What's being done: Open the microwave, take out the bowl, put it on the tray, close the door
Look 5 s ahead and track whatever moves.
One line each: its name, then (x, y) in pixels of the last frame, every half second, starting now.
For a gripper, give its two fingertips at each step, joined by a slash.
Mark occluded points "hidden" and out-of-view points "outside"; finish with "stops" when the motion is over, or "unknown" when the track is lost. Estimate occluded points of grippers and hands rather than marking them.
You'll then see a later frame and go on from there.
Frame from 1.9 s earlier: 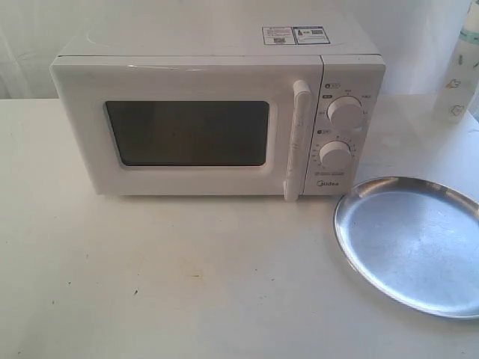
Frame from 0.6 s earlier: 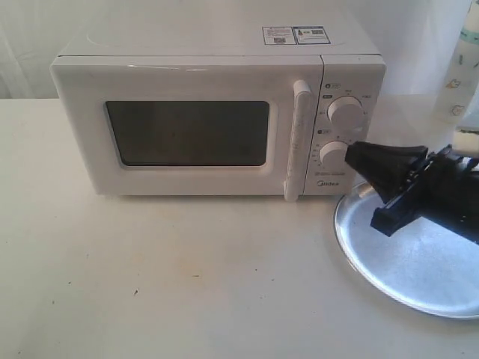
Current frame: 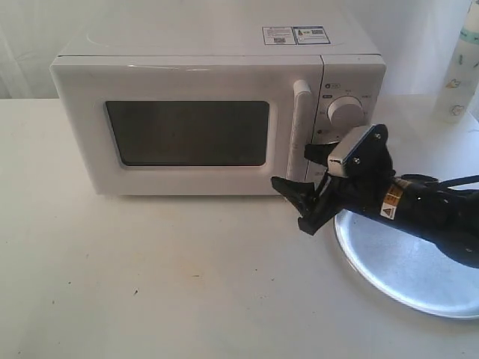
white microwave door: (188, 128) (187, 133) (187, 153) (187, 154) (187, 153) (180, 164) (162, 182) (116, 201) (58, 217) (46, 213) (45, 212)
robot's right gripper: (272, 181)/(300, 150) (267, 182)/(276, 169) (253, 241)/(256, 225) (252, 303)/(250, 286) (382, 4)/(383, 4) (288, 171)/(288, 171) (267, 192)/(267, 192) (223, 169)/(223, 169) (227, 99)/(227, 99) (163, 134)/(173, 116) (176, 141)/(185, 125)

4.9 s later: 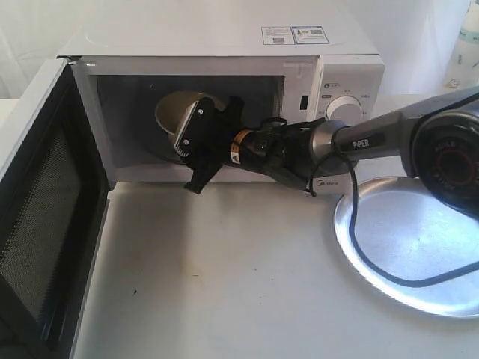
white microwave door: (45, 212) (45, 212) (45, 212) (45, 212) (45, 212) (45, 212) (93, 190) (173, 154) (189, 141) (188, 131) (188, 132)
cream patterned bowl: (192, 118) (225, 125) (335, 188) (412, 192) hidden hidden hidden hidden (423, 216) stops
robot's right gripper: (174, 151)/(189, 122) (169, 142)/(171, 138) (326, 240)/(327, 236) (362, 219)/(364, 215) (370, 232)/(389, 200) (191, 175)/(192, 174) outside (145, 67)/(145, 67) (241, 44)/(241, 44) (291, 24)/(291, 24) (336, 7)/(336, 7)

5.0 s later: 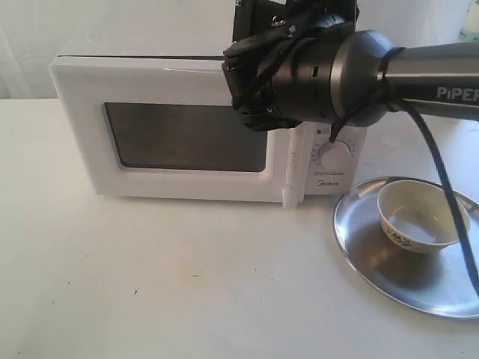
robot's right gripper: (336, 7)/(336, 7) outside (452, 84)/(453, 84) outside outside outside outside outside outside outside outside

